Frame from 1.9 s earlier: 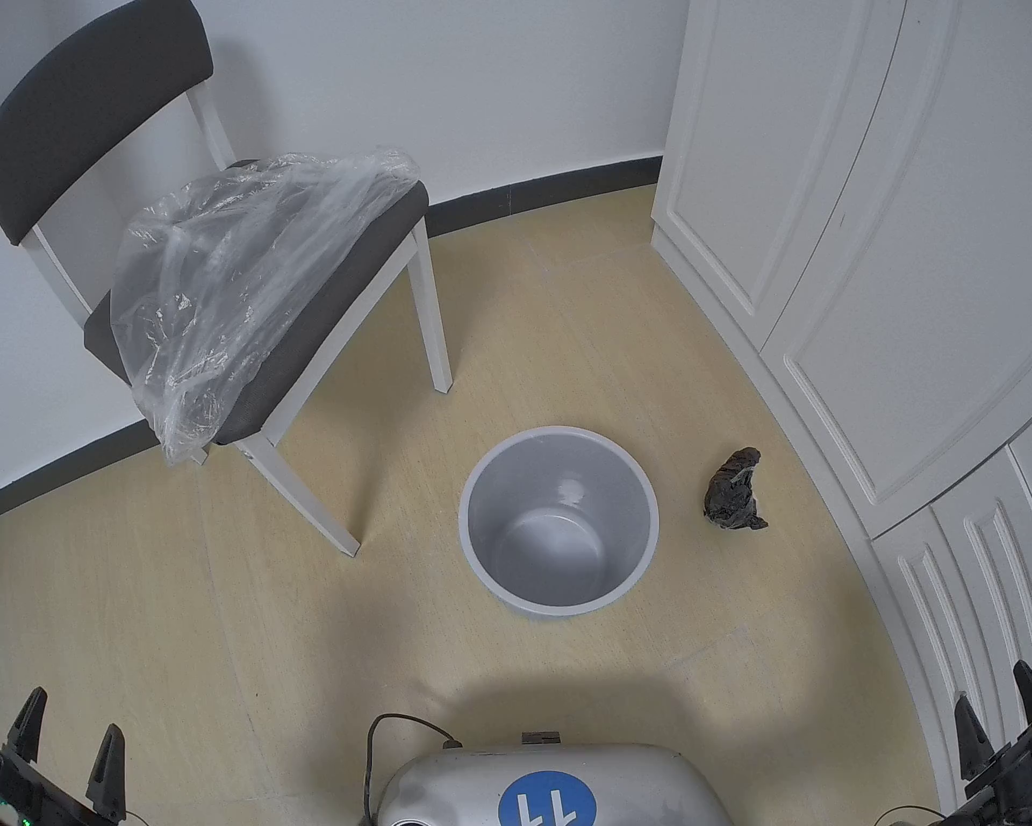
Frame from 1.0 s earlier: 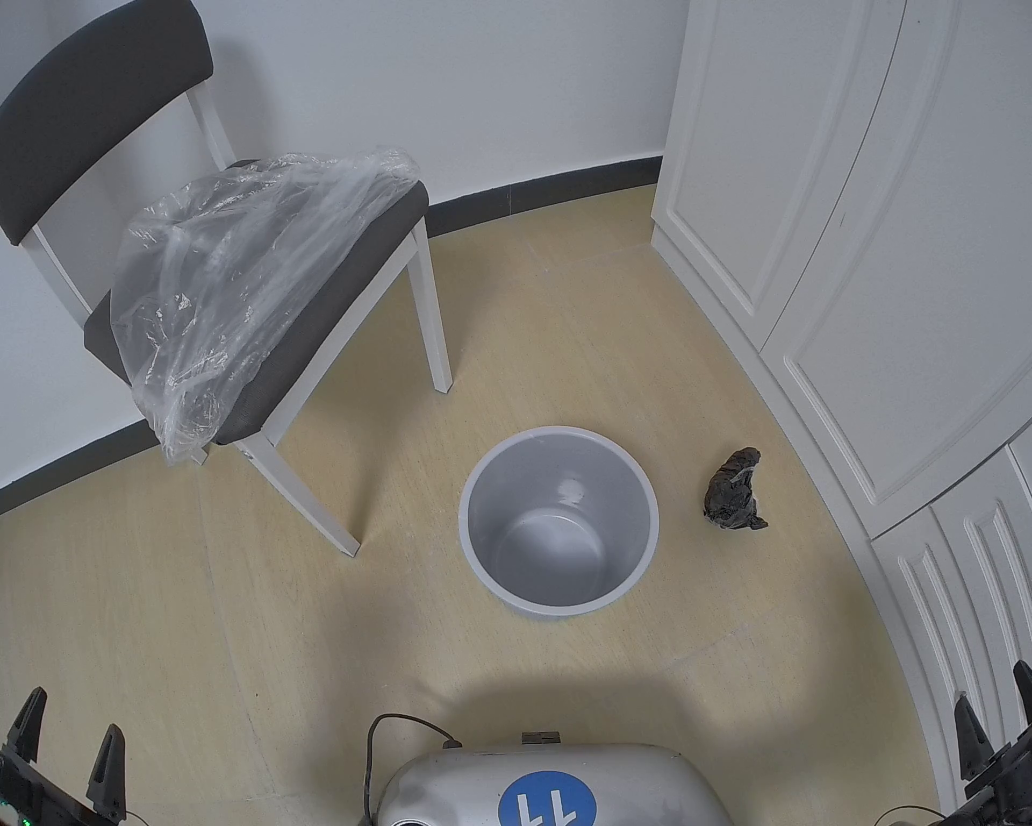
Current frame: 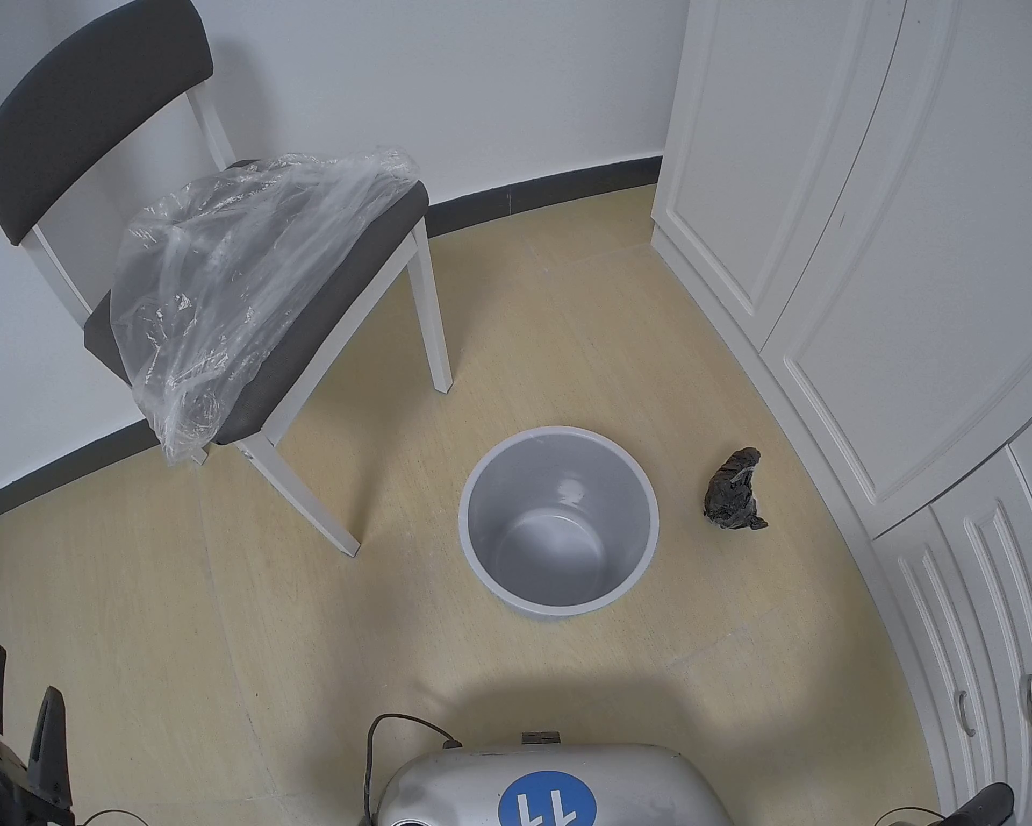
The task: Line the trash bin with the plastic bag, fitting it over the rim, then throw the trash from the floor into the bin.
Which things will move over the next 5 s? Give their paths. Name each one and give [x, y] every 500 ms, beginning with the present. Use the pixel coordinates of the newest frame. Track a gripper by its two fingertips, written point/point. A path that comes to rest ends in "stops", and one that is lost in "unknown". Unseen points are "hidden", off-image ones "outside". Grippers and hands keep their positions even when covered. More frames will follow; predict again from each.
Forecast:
robot's left gripper: [4, 650]/[56, 689] outside/[43, 560] [70, 431]/[150, 444] [107, 432]/[191, 447] [94, 399]/[177, 399] [61, 440]/[141, 441] [66, 447]/[147, 452] [77, 455]/[158, 463] [76, 426]/[155, 425] [28, 383]/[101, 367] [42, 423]/[112, 407]
robot's right gripper: outside outside [964, 297]/[1017, 340] [958, 292]/[1009, 329] [976, 282]/[1024, 321] [977, 294]/[1025, 328] [964, 321]/[1014, 344] [967, 319]/[1017, 342] [969, 317]/[1018, 341] [969, 318]/[1018, 342] [967, 327]/[1017, 348]

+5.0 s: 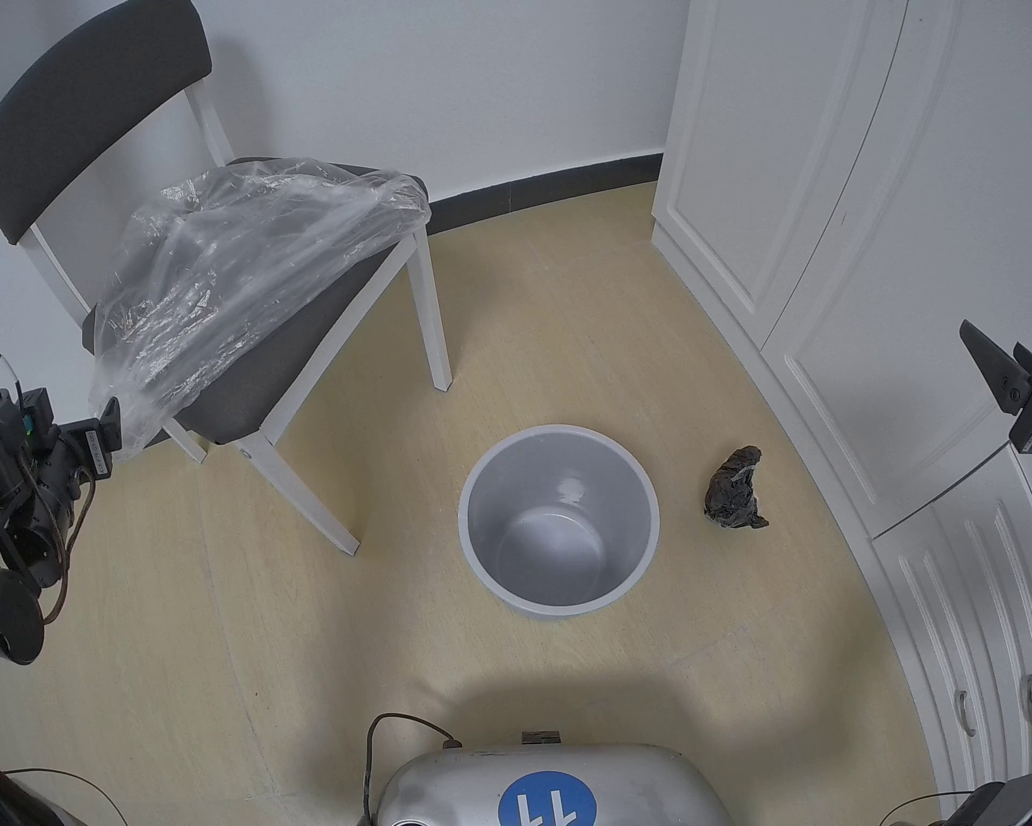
clear plastic bag: [237, 282] [238, 284] [239, 286] [248, 283] [284, 264] [309, 257] [324, 269] [363, 338] [409, 419] [420, 478] [409, 432]
robot's left gripper: [42, 423]/[112, 407] [50, 435]/[120, 421] [73, 425]/[88, 421] [84, 381]/[88, 380] [135, 322]/[139, 321] [187, 280]/[192, 279] [222, 285]/[227, 285] [241, 288]/[247, 288] [264, 278]/[270, 278] [309, 290]/[315, 289] [307, 255]/[313, 254]
robot's right gripper: [967, 327]/[1017, 348] [967, 331]/[1016, 350] [966, 333]/[1017, 351] [974, 338]/[1024, 353] [949, 327]/[1006, 347] [840, 357]/[908, 367] [773, 390]/[849, 393] [738, 384]/[814, 397] [663, 472]/[748, 466] [605, 618]/[695, 573] [533, 677]/[629, 631]

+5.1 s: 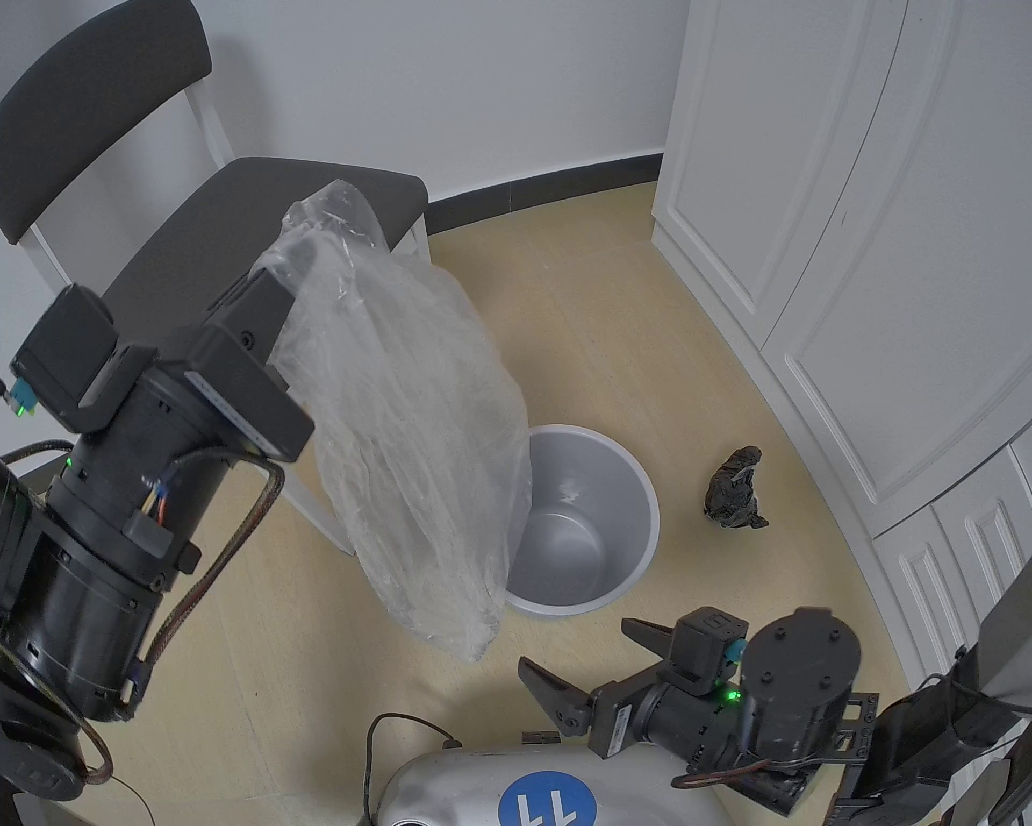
clear plastic bag: [406, 418] [411, 391] [410, 389] [403, 360] [396, 330] [394, 327] [392, 342] [391, 357] [386, 359] [380, 360] [373, 356]
robot's left gripper: [305, 251]/[312, 249] [284, 221]/[291, 218] [273, 213]/[280, 210] [264, 209]/[271, 206] [230, 190]/[236, 186] stops
robot's right gripper: [526, 663]/[624, 625] [500, 627]/[599, 611] [475, 631]/[568, 627] [538, 565]/[629, 566] [644, 439]/[722, 457] [648, 431]/[718, 453] [638, 458]/[697, 482] [622, 507]/[680, 524] [612, 513]/[668, 528] [588, 549]/[647, 559] [584, 512]/[644, 530]

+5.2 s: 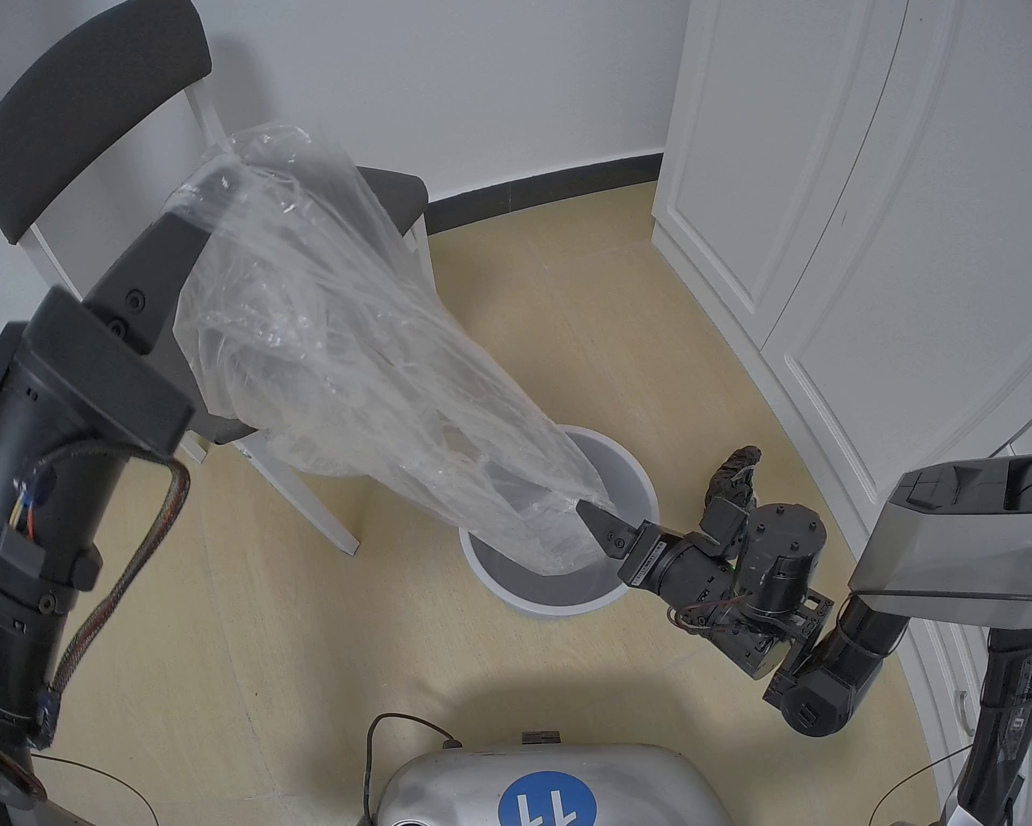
clear plastic bag: [371, 353] [368, 356] [370, 357] [371, 363] [390, 365] [464, 409] [550, 465] [570, 426] [568, 416] [560, 414] [552, 411]
robot's left gripper: [230, 186]/[236, 182] [229, 186]/[236, 182] [238, 192]/[244, 188] [244, 196]/[250, 192] [242, 194]/[248, 190] [308, 297]/[316, 297] [368, 405]/[375, 406] [332, 405]/[338, 406] [301, 394]/[307, 395] [285, 395]/[291, 396] [277, 396]/[283, 397]
robot's right gripper: [583, 505]/[643, 525] [582, 501]/[642, 523] [578, 506]/[638, 527] [573, 513]/[634, 533] [614, 513]/[617, 514] [658, 463]/[662, 464] [732, 395]/[736, 396] [797, 348]/[800, 350] [826, 357]/[830, 358] [832, 381]/[836, 381] [842, 394]/[846, 394]

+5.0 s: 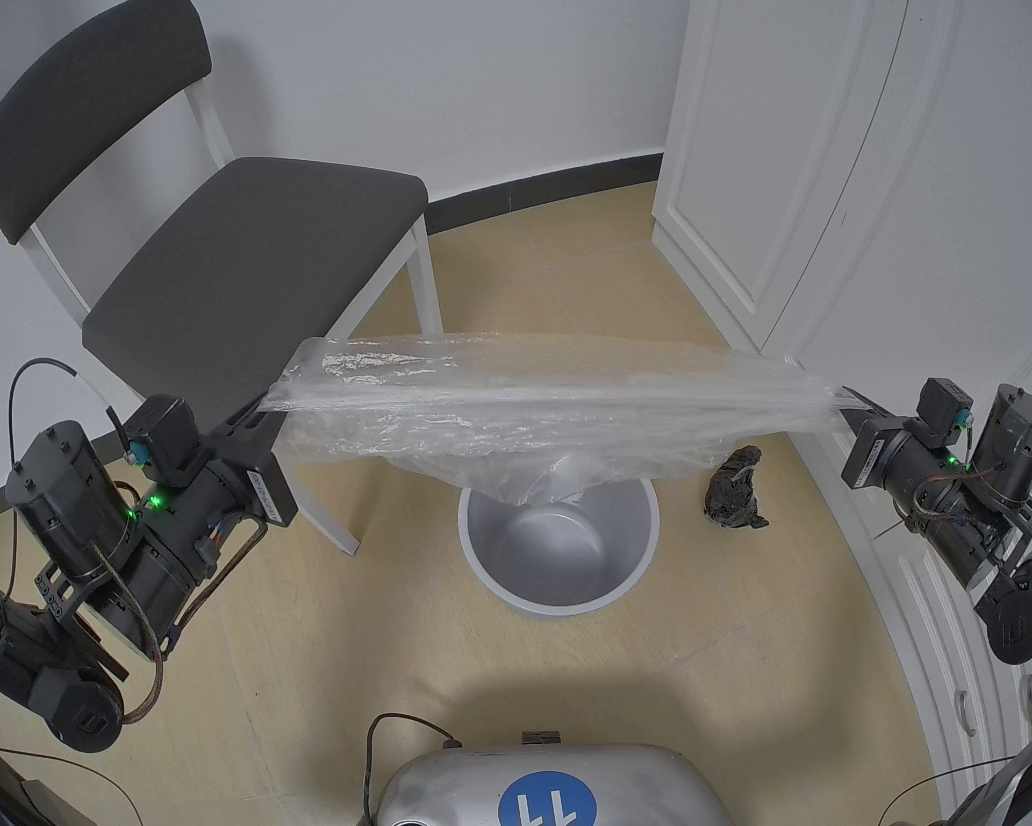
clear plastic bag: [552, 411] [543, 424] [556, 444] [569, 465] [572, 490] [547, 532] [555, 542] [568, 536] [592, 531] [601, 533] [601, 534]
robot's left gripper: [277, 396]/[283, 397] [267, 391]/[272, 392] [329, 404]/[335, 406] [415, 448]/[422, 450] [478, 451]/[485, 453] [516, 475]/[523, 476] [529, 491]/[535, 491] [539, 467]/[545, 467] [582, 465]/[588, 466] [590, 468]/[595, 468] [612, 463]/[616, 463]
robot's right gripper: [842, 394]/[846, 394] [845, 406]/[849, 406] [812, 436]/[816, 435] [775, 421]/[779, 420] [704, 450]/[709, 449] [657, 479]/[661, 478] [660, 496]/[664, 496] [682, 495]/[687, 495] [708, 498]/[712, 497] [709, 506]/[713, 505] [702, 508]/[706, 507]

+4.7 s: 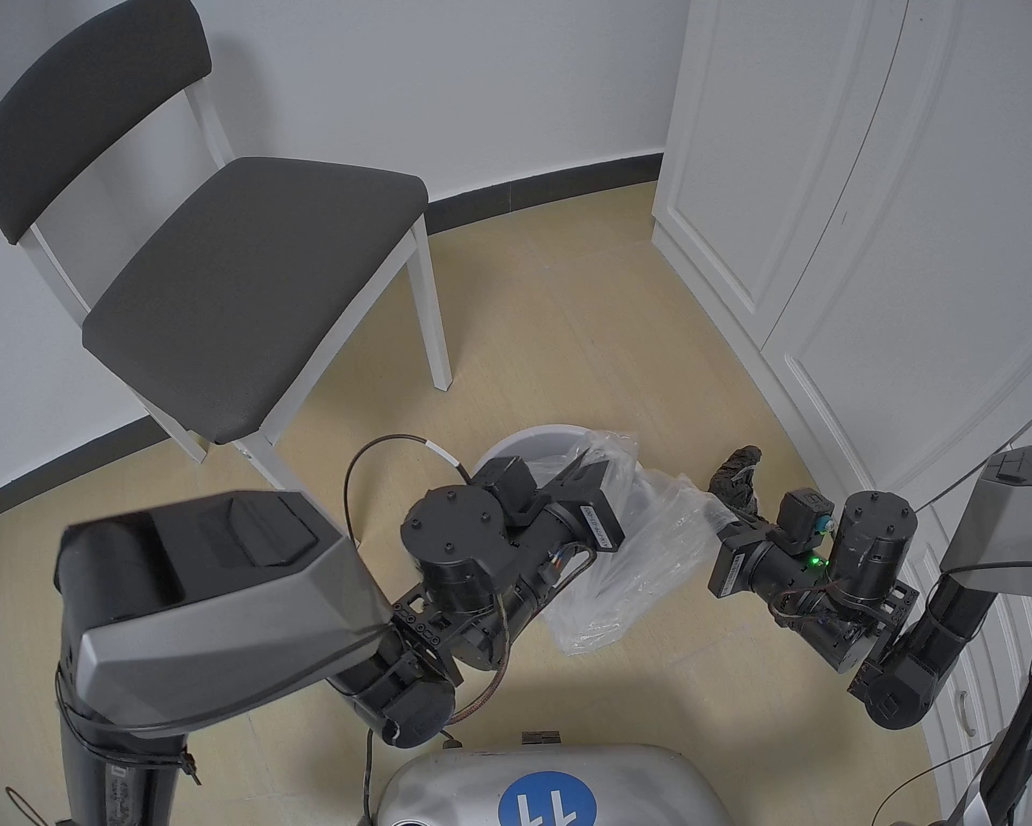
clear plastic bag: [603, 532] [600, 536] [590, 540] [580, 550] [579, 545] [577, 541] [573, 539] stops
robot's left gripper: [597, 458]/[602, 457] [609, 460]/[613, 459] [616, 462]/[619, 461] [609, 482]/[612, 481] [568, 462]/[572, 461] [513, 462]/[517, 462] [487, 463]/[490, 463] [478, 460]/[482, 460] [464, 464]/[468, 465] [442, 484]/[446, 485] [413, 496]/[416, 498]
robot's right gripper: [709, 508]/[713, 507] [694, 514]/[699, 512] [666, 531]/[671, 529] [649, 546]/[653, 544] [660, 524]/[665, 523] [676, 477]/[680, 477] [669, 475]/[673, 475] [659, 481]/[663, 481] [697, 470]/[701, 471] [718, 500]/[722, 500] [746, 527]/[750, 526]

